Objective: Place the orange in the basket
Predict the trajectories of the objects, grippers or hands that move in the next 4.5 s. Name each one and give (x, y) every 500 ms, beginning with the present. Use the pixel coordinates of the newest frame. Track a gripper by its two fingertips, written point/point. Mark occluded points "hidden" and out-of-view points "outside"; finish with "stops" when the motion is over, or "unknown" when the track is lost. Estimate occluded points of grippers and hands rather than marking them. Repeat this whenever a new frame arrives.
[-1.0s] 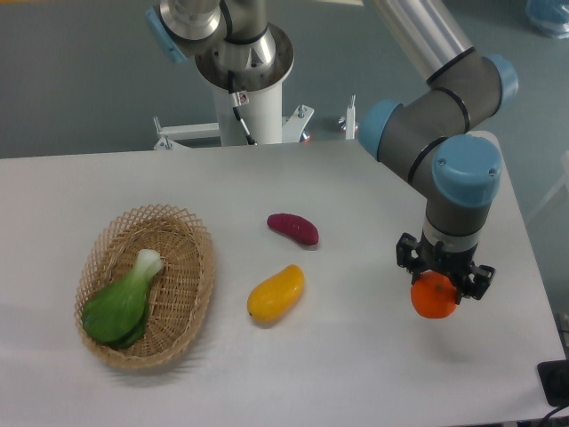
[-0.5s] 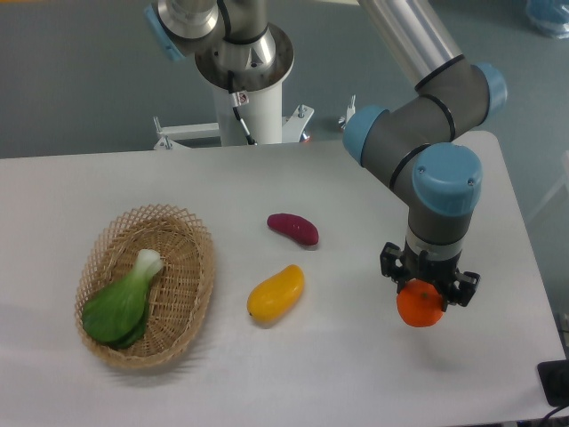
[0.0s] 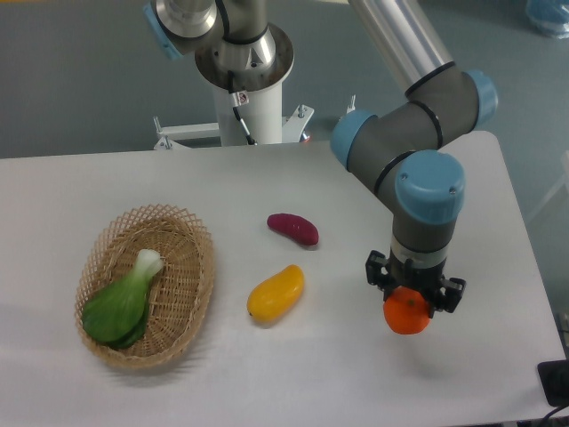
orange: (407, 312) (377, 324) (273, 326) (203, 316) (161, 322) (157, 326) stops
gripper: (433, 311)/(395, 297) (402, 323)/(364, 309) (308, 329)/(275, 310) (220, 320)/(192, 298) (179, 322)/(154, 296) (152, 338)/(116, 305) (135, 352)/(96, 320) (237, 354)/(190, 329) (338, 339)/(288, 315) (418, 313)/(366, 291)

